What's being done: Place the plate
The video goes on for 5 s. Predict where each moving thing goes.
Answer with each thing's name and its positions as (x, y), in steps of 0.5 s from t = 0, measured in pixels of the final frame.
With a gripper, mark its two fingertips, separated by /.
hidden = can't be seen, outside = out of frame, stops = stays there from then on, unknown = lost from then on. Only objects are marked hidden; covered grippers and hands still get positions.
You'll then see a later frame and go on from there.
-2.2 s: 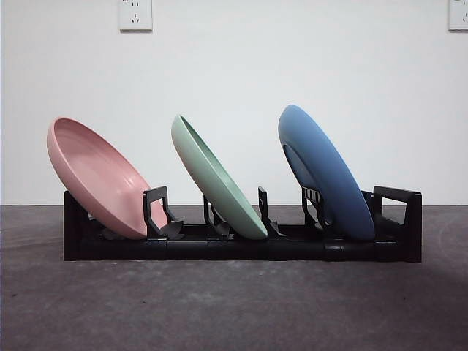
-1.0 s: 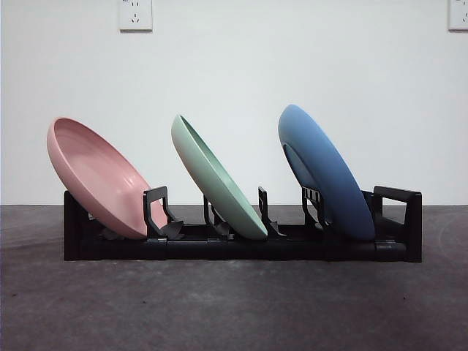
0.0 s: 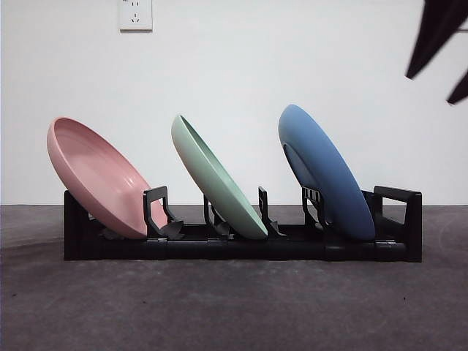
blue plate: (326, 173) (326, 173) (326, 172) (319, 152) (300, 73) (321, 19) (375, 75) (306, 239) (238, 278) (238, 295) (238, 295)
right gripper: (409, 78)/(450, 102) (296, 55)/(331, 72) (272, 112)/(299, 117) (274, 108)/(285, 103) (268, 40)/(279, 37) outside outside (342, 287)/(346, 255) (258, 308)/(264, 282) (162, 170)/(184, 161) (248, 8)/(286, 30)

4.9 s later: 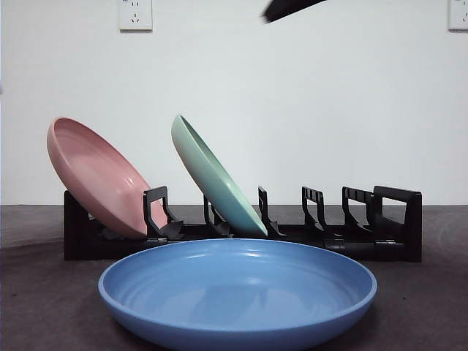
pink plate: (107, 178) (107, 178) (105, 177) (86, 147) (58, 98) (42, 82) (57, 153) (138, 187) (212, 231) (223, 270) (234, 280)
left gripper: outside (38, 120)/(85, 107) (53, 135)/(72, 138) (30, 111)/(40, 111) (0, 76)/(7, 74) outside outside (31, 174)/(42, 170) (94, 219)/(108, 212) (107, 256)/(120, 251) (21, 197)/(103, 168)
right gripper: (230, 0)/(266, 20) (292, 29)/(335, 56) (296, 32)/(339, 58) (303, 39)/(346, 61) (312, 42)/(354, 58) (315, 34)/(354, 46) outside outside outside outside outside

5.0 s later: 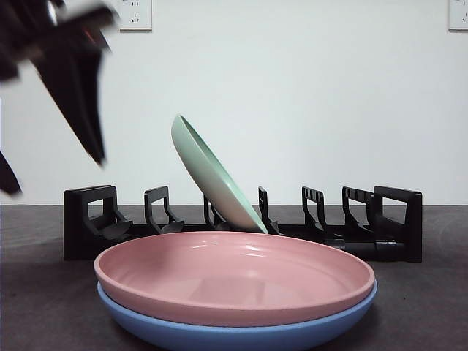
green plate: (218, 178) (218, 178) (218, 178) (218, 178) (213, 131) (230, 62) (280, 38) (277, 48) (254, 159) (234, 245) (238, 267)
right gripper: outside (244, 2)/(287, 31) (177, 83)/(219, 100) (164, 126)/(188, 127) (167, 83)/(179, 79) (167, 24)/(178, 20) outside outside (231, 139)/(241, 123) (197, 256)/(206, 239) (145, 139)/(183, 131)

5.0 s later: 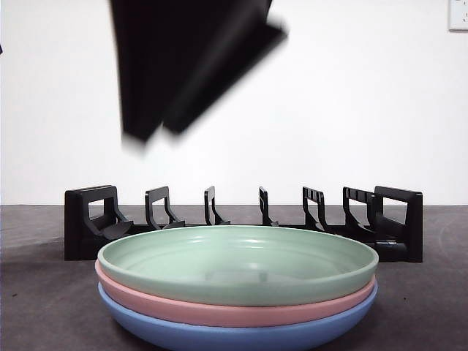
right gripper: (135, 142)/(174, 134) (355, 73)/(380, 70) (420, 86)/(427, 87) (421, 84)/(427, 86) (421, 84)/(427, 86) (422, 84)/(428, 86) (434, 63)/(439, 65) outside outside outside outside

